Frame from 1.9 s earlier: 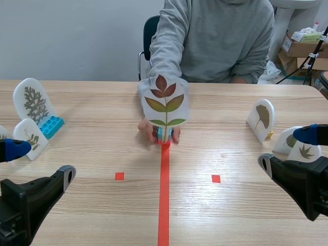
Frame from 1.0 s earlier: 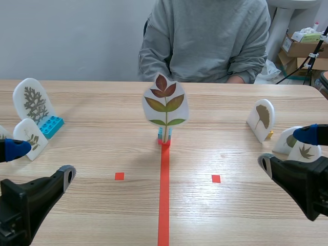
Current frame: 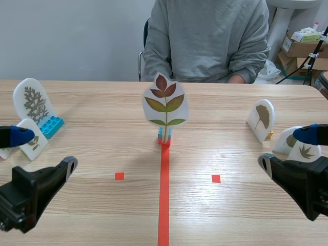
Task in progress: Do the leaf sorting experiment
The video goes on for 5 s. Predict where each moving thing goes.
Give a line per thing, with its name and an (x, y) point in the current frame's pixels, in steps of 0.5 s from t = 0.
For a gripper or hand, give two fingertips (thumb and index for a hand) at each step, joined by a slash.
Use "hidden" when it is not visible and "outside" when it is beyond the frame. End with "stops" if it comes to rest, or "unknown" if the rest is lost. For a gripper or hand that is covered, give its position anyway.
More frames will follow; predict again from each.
red and green compound leaf card on blue and pink bricks: (166, 106) (166, 106) (166, 106) (166, 106) (166, 109) (168, 108) (127, 100) (50, 114) (25, 120) (22, 118) (23, 117)
human hand on the left: outside outside outside outside outside outside outside outside (140, 65)/(135, 81) (164, 81)/(157, 83) outside
robot's left gripper: (35, 136)/(73, 156) (97, 127)/(120, 146) (138, 110)/(158, 127) (159, 114)/(176, 128) (166, 117)/(168, 119) (169, 114)/(169, 114) (129, 112)/(129, 112) (59, 121)/(59, 121) (30, 127)/(30, 127) (22, 123)/(22, 123) (11, 128)/(38, 128)

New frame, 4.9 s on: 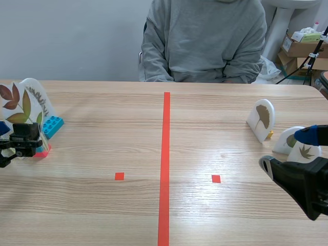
dark green single leaf card on lime brick: hidden hidden hidden (165, 106) (163, 119) stops
human hand on the left: outside outside outside (180, 121)/(150, 126) (187, 128)/(138, 136) outside outside outside outside outside outside
robot's left gripper: (11, 125)/(35, 125) outside/(28, 152) (13, 155)/(40, 168) (26, 138)/(52, 155) stops
robot's right gripper: (259, 157)/(292, 133) (259, 157)/(292, 133) (259, 157)/(292, 133) (259, 157)/(292, 133) (259, 157)/(292, 133) (259, 157)/(292, 133) (259, 157)/(292, 133) (259, 156)/(292, 133) (266, 144)/(300, 118) (222, 133)/(244, 114) (164, 118)/(185, 99)

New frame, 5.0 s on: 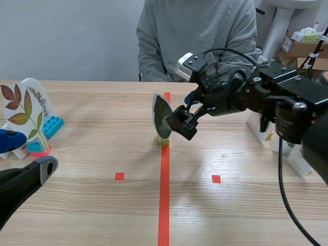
dark green single leaf card on lime brick: (163, 119) (163, 119) (163, 119) (167, 116) (190, 101) (238, 119) (286, 137) stops
robot's right gripper: (164, 118)/(185, 99) (146, 116)/(163, 102) (152, 111)/(156, 107) (155, 109)/(155, 109) (179, 87)/(179, 87) (261, 114)/(261, 114) (287, 122)/(288, 122) (278, 122)/(297, 118) (270, 128)/(302, 121) (292, 182)/outside (268, 161)/(309, 127)

